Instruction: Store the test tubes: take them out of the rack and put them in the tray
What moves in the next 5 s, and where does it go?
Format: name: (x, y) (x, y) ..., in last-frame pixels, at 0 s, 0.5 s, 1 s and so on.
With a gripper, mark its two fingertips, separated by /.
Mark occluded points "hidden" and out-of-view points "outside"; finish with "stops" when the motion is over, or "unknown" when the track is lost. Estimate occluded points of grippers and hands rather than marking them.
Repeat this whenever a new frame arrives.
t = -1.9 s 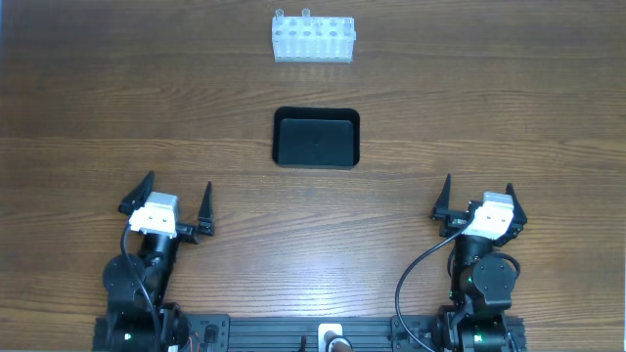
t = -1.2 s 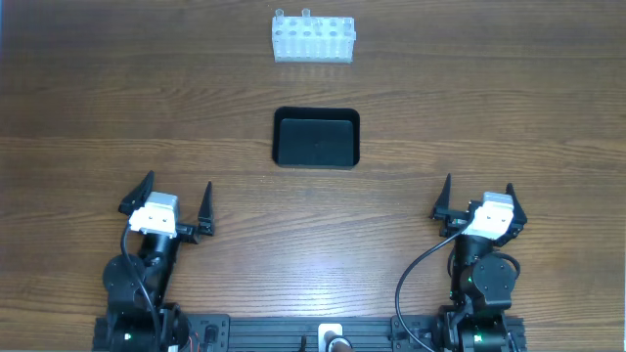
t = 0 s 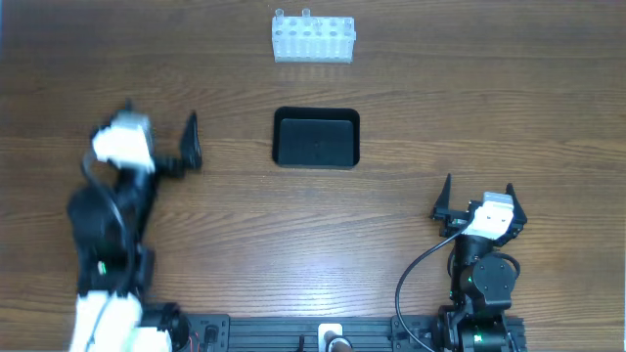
robot's left gripper: (132, 98)/(193, 108) (198, 20)/(250, 28) (236, 5)/(282, 9) (251, 6)/(294, 9) (260, 6)/(293, 8) (272, 7)/(290, 8) (276, 7)/(286, 8) (280, 8)/(284, 8) (280, 9)/(284, 10) outside (303, 67)/(308, 68)

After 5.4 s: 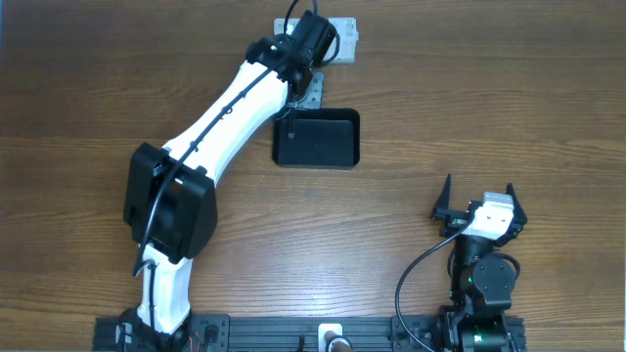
clear glass test tube: (292, 112) (289, 123) (287, 134) (290, 141) stops
robot's left gripper: (295, 93)/(300, 94) (286, 109)/(290, 109) (289, 114)/(293, 114) (288, 121)/(297, 122) (285, 40)/(310, 39) outside outside/(310, 1) outside/(312, 2) (295, 5)/(317, 10) (302, 2)/(321, 7) (303, 3)/(321, 8)

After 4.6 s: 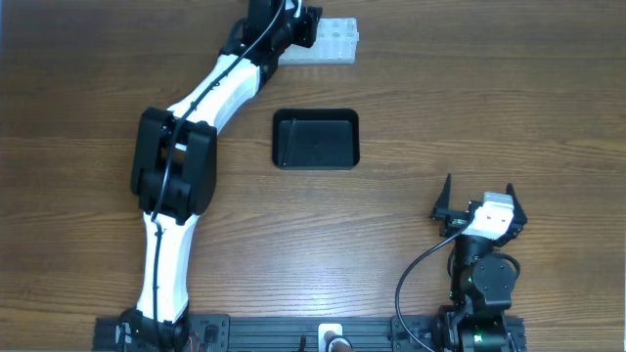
clear glass test tube: hidden hidden hidden hidden hidden hidden hidden hidden (297, 33) (303, 106) (303, 124)
robot's left gripper: (303, 3)/(321, 8) (303, 3)/(321, 7) (298, 5)/(317, 9) (304, 8)/(316, 11) (307, 9)/(314, 10) (310, 10)/(314, 11) (315, 9)/(320, 10) outside (301, 8)/(306, 10) (304, 82)/(309, 82) (304, 102)/(309, 102)

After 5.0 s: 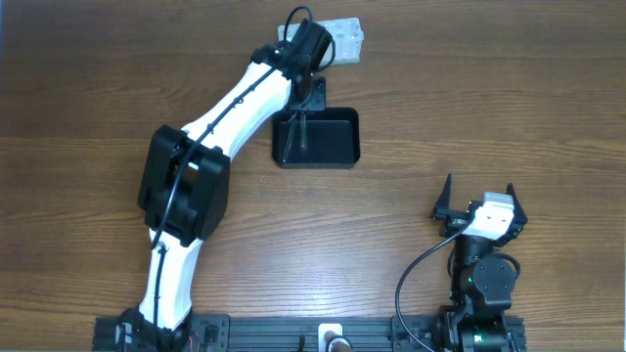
clear glass test tube: (303, 124) (303, 125) (302, 127) (302, 129) (308, 136) (311, 144) (325, 155) (331, 159) stops
robot's left gripper: (304, 102)/(309, 102) (304, 104)/(309, 104) (303, 104)/(308, 104) (303, 108)/(308, 108) (306, 116)/(311, 116) (299, 123)/(313, 123) (275, 12)/(332, 14) (185, 23)/(244, 37) (141, 107)/(204, 121) (153, 160)/(209, 171) (161, 173)/(214, 183)

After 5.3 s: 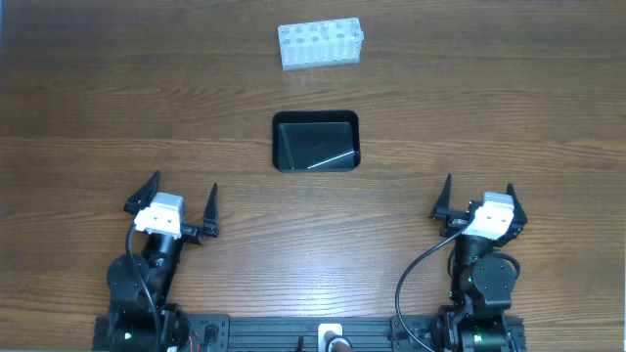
robot's right gripper: (452, 176)/(508, 184) (452, 176)/(508, 184) (452, 176)/(508, 184) (450, 156)/(506, 163) (382, 56)/(435, 50) (296, 38)/(343, 27) (292, 24)/(336, 16) (297, 26)/(335, 21) (306, 29)/(334, 25) (316, 28)/(331, 26) (321, 27)/(331, 26)

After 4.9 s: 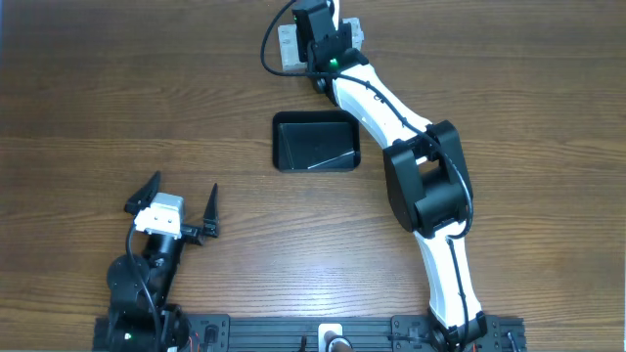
clear glass test tube: hidden hidden hidden hidden (319, 89) (317, 116) (318, 132) (319, 140) (315, 143) stops
robot's right gripper: (320, 27)/(331, 26) (324, 26)/(329, 26) (325, 26)/(329, 25) outside (318, 52)/(322, 52) (314, 103)/(317, 103) (316, 117)/(319, 117) (318, 124)/(322, 124) (319, 131)/(328, 130) (312, 107)/(331, 101) (332, 19)/(365, 13)

